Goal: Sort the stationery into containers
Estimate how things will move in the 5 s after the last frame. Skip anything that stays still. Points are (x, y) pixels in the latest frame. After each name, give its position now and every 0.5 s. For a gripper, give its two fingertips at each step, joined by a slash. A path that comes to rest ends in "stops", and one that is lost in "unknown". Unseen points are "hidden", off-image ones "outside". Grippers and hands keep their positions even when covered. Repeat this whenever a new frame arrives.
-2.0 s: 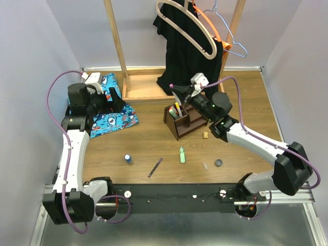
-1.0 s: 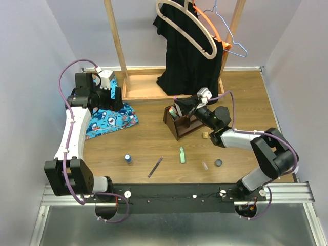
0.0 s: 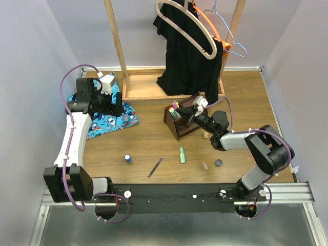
robot's left gripper: (108, 106)/(123, 110) (108, 108)/(124, 113) (115, 114)/(130, 118) (129, 120)/(142, 127) (147, 128)/(158, 138) (120, 110)/(136, 115) (71, 121)/(90, 115) (59, 129)/(76, 120) (61, 129)/(78, 120) stops
robot's right gripper: (176, 109)/(176, 109) (179, 108)/(181, 105) (188, 119)/(192, 114) (201, 126)/(207, 119) (207, 129)/(214, 122) (197, 136)/(201, 124) (155, 128)/(156, 114) (141, 154)/(136, 142) (134, 158)/(129, 148) (131, 159)/(126, 149) (128, 162)/(123, 154)

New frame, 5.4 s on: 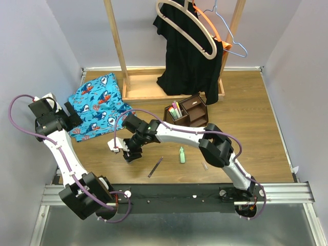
small blue glue bottle: (128, 159) (128, 159) hidden (200, 137) (210, 152) (215, 157) (217, 160) (217, 160) (215, 160) (210, 156) (203, 150)
round grey cap: hidden hidden (218, 163) (218, 163) (218, 163) (218, 163) (218, 163) (218, 163) (216, 163) (210, 159) (204, 154)
robot's left gripper: (61, 130)/(78, 120) (61, 130)/(78, 120) (82, 117)/(99, 113) (101, 113)/(118, 113) (112, 111)/(128, 115) (116, 107)/(131, 111) stops
robot's right gripper: (128, 162)/(124, 155) (127, 161)/(125, 157) (138, 148)/(136, 144) (191, 132)/(192, 128) (207, 154)/(208, 149) (214, 158)/(215, 153) (219, 160)/(219, 155) (217, 162)/(217, 158) (214, 161)/(213, 156) (206, 157)/(206, 152) (199, 150)/(200, 146)

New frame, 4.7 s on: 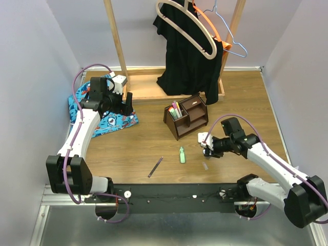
small blue glue bottle: (207, 153) (202, 148) (202, 148) (203, 148) (202, 148) (201, 148) (198, 147) (198, 148) (195, 146) (196, 140) (195, 120)
round grey cap: (207, 156) (203, 153) (203, 153) (203, 153) (202, 153) (201, 153) (197, 151) (197, 151) (194, 149) (195, 143) (195, 123)
robot's right gripper: (204, 154)/(204, 149) (198, 149)/(199, 144) (199, 148)/(200, 143) (200, 147)/(202, 143) (200, 147)/(202, 143) (200, 149)/(201, 145) (196, 147)/(198, 143) (196, 148)/(197, 144) (194, 146)/(194, 142) (195, 145)/(196, 141) (194, 119)/(195, 114)

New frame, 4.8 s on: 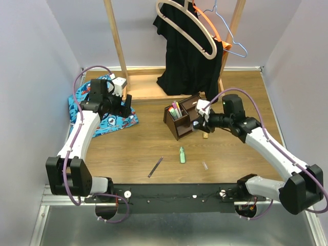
small blue glue bottle: (196, 125) (195, 113) (197, 108) (198, 108) (198, 108) (198, 108) hidden (198, 108) stops
round grey cap: (195, 128) (194, 116) (197, 112) (197, 111) (197, 111) (197, 111) hidden (197, 111) (197, 111) hidden hidden
robot's left gripper: (115, 107)/(130, 112) (115, 105)/(130, 111) (114, 106)/(129, 111) (113, 106)/(128, 111) (113, 106)/(128, 111) (113, 106)/(128, 111) (112, 106)/(128, 111) (114, 107)/(130, 112) (118, 109)/(132, 114) (115, 115)/(130, 120) (105, 117)/(122, 119)
robot's right gripper: (194, 126)/(195, 121) (192, 112)/(194, 108) (194, 107)/(197, 103) (195, 106)/(198, 102) (196, 108)/(198, 104) (196, 107)/(199, 103) (195, 110)/(202, 104) (201, 109)/(209, 102) (209, 142)/(207, 130) (197, 153)/(189, 146) (188, 157)/(181, 152)

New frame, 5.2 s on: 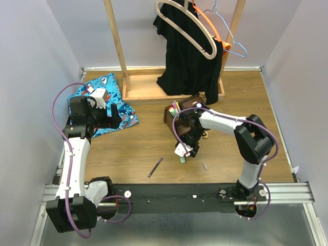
light green highlighter: (182, 155) (182, 155) (183, 157) (188, 162) (189, 163) (189, 163) (190, 163) (190, 162) (190, 162) (192, 154) (198, 134)
robot's left gripper: (105, 117)/(121, 119) (105, 116)/(121, 118) (106, 116)/(122, 118) (107, 115)/(122, 117) (107, 116)/(123, 117) (106, 115)/(122, 117) (106, 116)/(121, 117) (105, 116)/(121, 116) (106, 115)/(121, 116) (107, 114)/(122, 114) (111, 103)/(126, 103)
robot's right gripper: (187, 156)/(179, 151) (185, 154)/(178, 150) (185, 156)/(181, 154) (191, 164)/(186, 159) (192, 166)/(187, 159) (194, 164)/(189, 157) (194, 162)/(190, 156) (195, 160)/(191, 155) (195, 160)/(193, 157) (195, 154)/(194, 152) (203, 139)/(204, 137)

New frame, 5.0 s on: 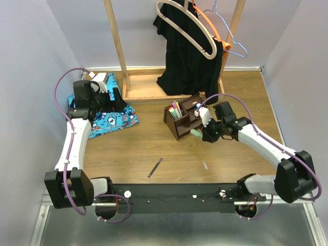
light green highlighter: (198, 134) (205, 130) (207, 128) (207, 126) (206, 123) (206, 121) (206, 120) hidden hidden (205, 121) (205, 121)
robot's right gripper: (203, 139)/(204, 137) (210, 134)/(211, 133) (211, 133)/(213, 132) (212, 132)/(214, 131) (210, 127)/(212, 126) (208, 124)/(210, 123) (206, 121)/(208, 120) (205, 121)/(206, 120) (202, 122)/(210, 118) (207, 128)/(213, 127) (206, 135)/(213, 135)

